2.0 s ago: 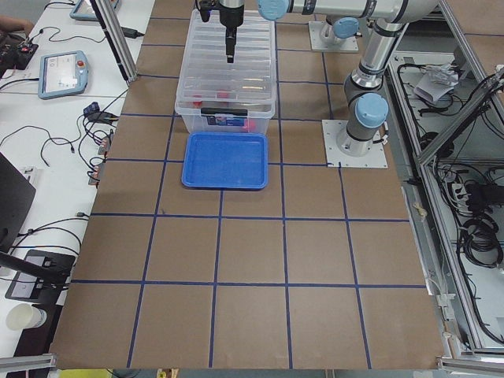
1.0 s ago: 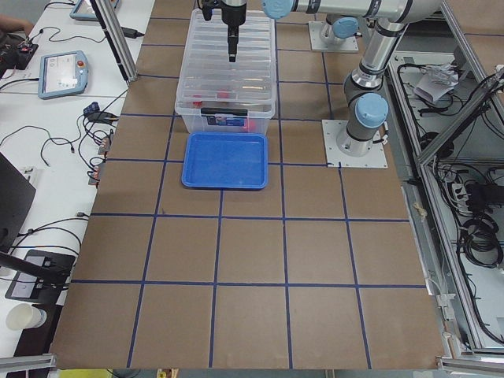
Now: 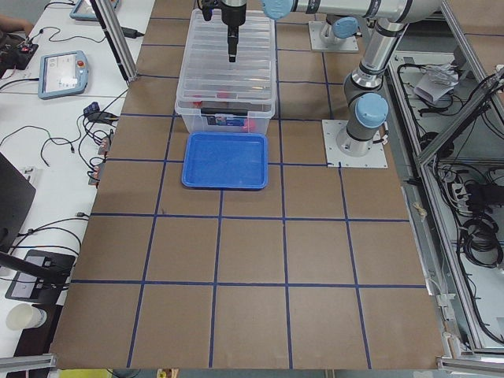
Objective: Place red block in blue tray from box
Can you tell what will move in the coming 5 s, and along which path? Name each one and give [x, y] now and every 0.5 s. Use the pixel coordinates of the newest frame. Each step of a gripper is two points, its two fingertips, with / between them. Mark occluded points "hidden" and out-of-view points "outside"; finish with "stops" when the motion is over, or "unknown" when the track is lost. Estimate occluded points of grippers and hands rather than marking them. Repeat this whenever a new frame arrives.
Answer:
clear plastic box lid: [229, 54] [230, 52] [230, 46] [231, 39] [232, 33] [232, 29] stops
robot's left gripper: [232, 63]/[233, 47] [231, 63]/[233, 48] [230, 63]/[232, 48] [235, 72]/[235, 56] [232, 79]/[233, 62] [229, 92]/[231, 76] [228, 103]/[230, 88] [227, 111]/[229, 95] [228, 119]/[229, 103] [233, 121]/[232, 110] [228, 114]/[228, 109]
robot's right gripper: [233, 19]/[236, 9] [234, 17]/[235, 5] [236, 10]/outside [237, 5]/outside outside outside outside outside outside outside outside

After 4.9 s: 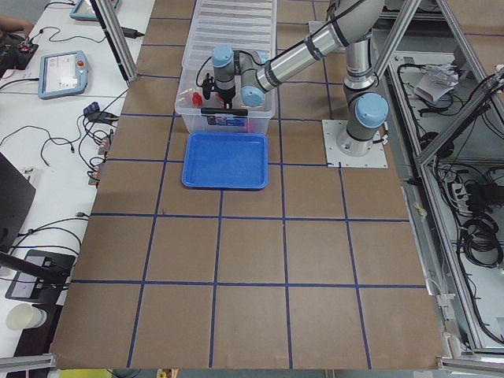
red block: hidden hidden hidden [210, 110] [218, 146] [222, 154] [225, 160] stops
robot's left gripper: [229, 116]/[229, 111] [220, 98]/[220, 92] [217, 86]/[217, 80] [220, 119]/[221, 112] [226, 154]/[227, 147] [227, 161]/[228, 153] [221, 137]/[221, 118] [223, 79]/[222, 62] [235, 63]/[234, 47] [237, 57]/[235, 42] [236, 55]/[236, 40]

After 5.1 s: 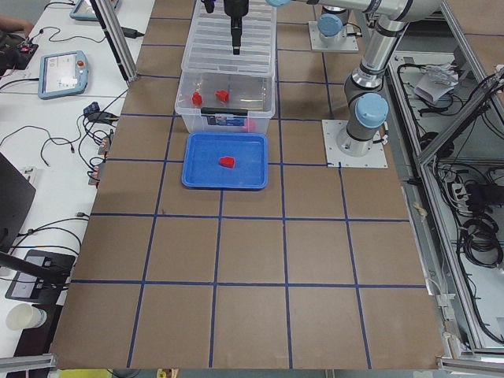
clear plastic box lid: [232, 30] [232, 37] [230, 47] [229, 55] stops
robot's right gripper: outside [245, 3]/outside [243, 11]/[242, 1] [242, 16]/[241, 7] [240, 15]/[239, 5] outside outside stops

